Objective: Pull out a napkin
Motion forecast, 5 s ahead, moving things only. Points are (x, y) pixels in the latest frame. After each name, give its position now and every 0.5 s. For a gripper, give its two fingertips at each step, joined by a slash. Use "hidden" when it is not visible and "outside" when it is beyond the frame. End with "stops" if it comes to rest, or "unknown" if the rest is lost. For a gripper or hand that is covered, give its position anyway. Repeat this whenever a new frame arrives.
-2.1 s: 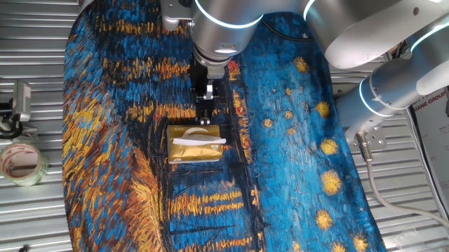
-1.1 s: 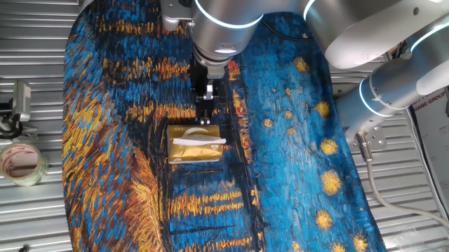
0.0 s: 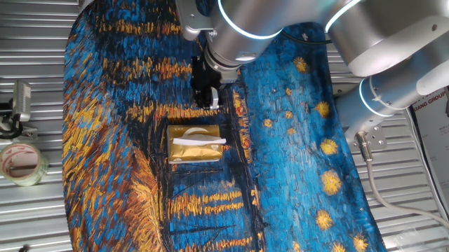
gripper: (196, 105)/(194, 97) (196, 101)/(196, 101) (196, 100)/(196, 100) (196, 105)/(195, 98) (197, 113)/(195, 106) stops

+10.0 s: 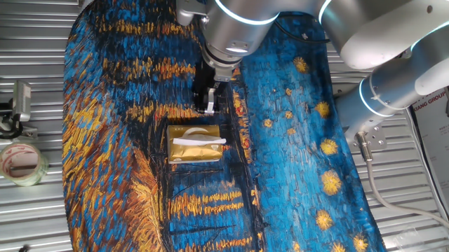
gripper: (197, 110)/(197, 110) (198, 115)/(198, 115) (200, 119)/(200, 119) (199, 120)/(199, 119) (199, 123)/(198, 116) (199, 131)/(198, 124) (197, 139)/(196, 132) (196, 140)/(196, 133) (196, 142)/(196, 134) (195, 145)/(195, 138) (195, 146)/(195, 138)

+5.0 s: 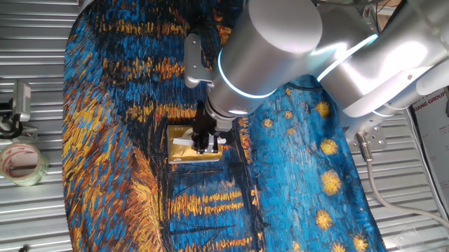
gripper: (195, 146)/(195, 138) (195, 147)/(195, 139) (195, 147)/(195, 139) (195, 143)/(195, 143) (195, 143)/(195, 143) (195, 142)/(195, 142) (197, 141)/(197, 141) (196, 141)/(196, 141) (198, 140)/(198, 140) stops

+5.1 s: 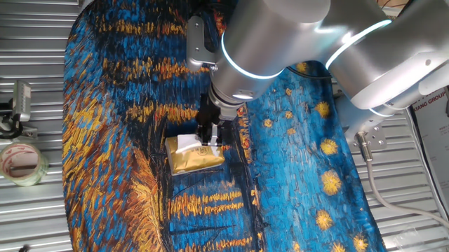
white paper napkin: (198, 142) (198, 141) (199, 140) (200, 140) (201, 138) stops
gold tissue pack: (194, 153) (195, 153) (195, 153) (196, 152) (197, 150) (198, 147) (199, 143) (199, 148) (201, 146) (200, 148) (199, 150)
gripper: (199, 137)/(199, 137) (200, 135)/(200, 135) (201, 134)/(201, 134) (203, 131)/(203, 131) (205, 128)/(205, 128) (206, 127)/(206, 127) (206, 127)/(206, 127) (203, 129)/(203, 129) (206, 127)/(206, 127) stops

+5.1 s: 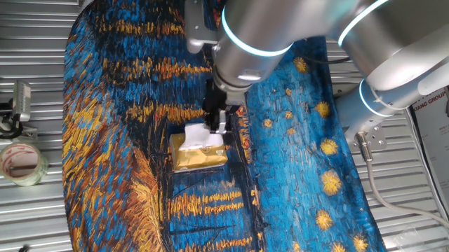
white paper napkin: (202, 137) (203, 138) (207, 135) (210, 131) (211, 129) (211, 128) (210, 126) (210, 125) (213, 125) (215, 123) (217, 122)
gripper: (207, 126)/(207, 126) (210, 124)/(210, 124) (212, 122)/(212, 122) (214, 121)/(214, 121) (216, 119)/(216, 119) (219, 116)/(219, 116) (219, 116)/(219, 116) (219, 114)/(219, 114) (221, 113)/(221, 113) stops

